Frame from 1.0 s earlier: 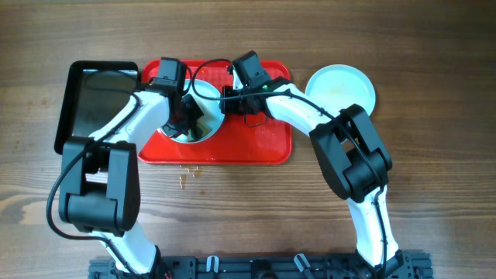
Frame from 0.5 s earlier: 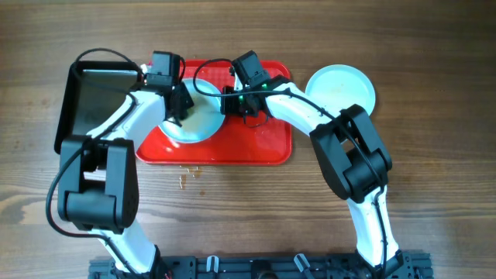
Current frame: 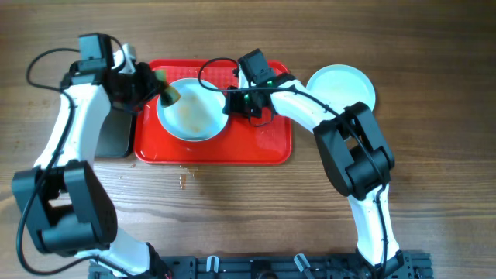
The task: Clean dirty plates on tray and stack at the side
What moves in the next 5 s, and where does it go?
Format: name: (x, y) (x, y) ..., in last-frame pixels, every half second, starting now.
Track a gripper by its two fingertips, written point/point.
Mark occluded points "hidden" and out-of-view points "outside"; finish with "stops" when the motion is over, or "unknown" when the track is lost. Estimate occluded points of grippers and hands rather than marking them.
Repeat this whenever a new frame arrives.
pale blue plate: (193, 109) (225, 102) (256, 71) (271, 76) (327, 93) (340, 96) stops
green and yellow sponge: (165, 88) (153, 109) (153, 109) (153, 109) (153, 109) (125, 102) (95, 121) stops
robot's left gripper: (167, 87)/(167, 87) (147, 100)/(147, 100) (147, 101)/(147, 101) (147, 101)/(147, 101) (147, 101)/(147, 101) (124, 93)/(124, 93) (80, 112)/(100, 105) (74, 94)/(115, 84) (99, 92)/(141, 84) (103, 121)/(149, 119) (130, 154)/(171, 154)
robot's right gripper: (225, 112)/(225, 112) (258, 97)/(258, 97) (289, 64)/(290, 63) (286, 72)/(286, 72) (384, 94)/(384, 95) (306, 68)/(326, 70) (271, 80)/(292, 77) (271, 80)/(292, 77) (269, 71)/(292, 67) (259, 51)/(293, 46) (257, 19)/(294, 7)

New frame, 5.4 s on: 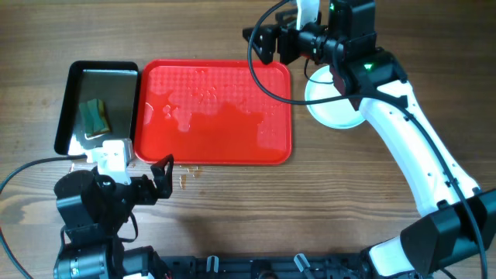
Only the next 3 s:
robot's left gripper: (130, 154)/(171, 154) (130, 154)/(171, 154) (130, 154)/(171, 155) (130, 154)/(171, 155) (134, 144)/(177, 154) stops
robot's right gripper: (245, 34)/(275, 18) (287, 64)/(324, 38) (339, 145)/(381, 133) (334, 151)/(374, 137) stops

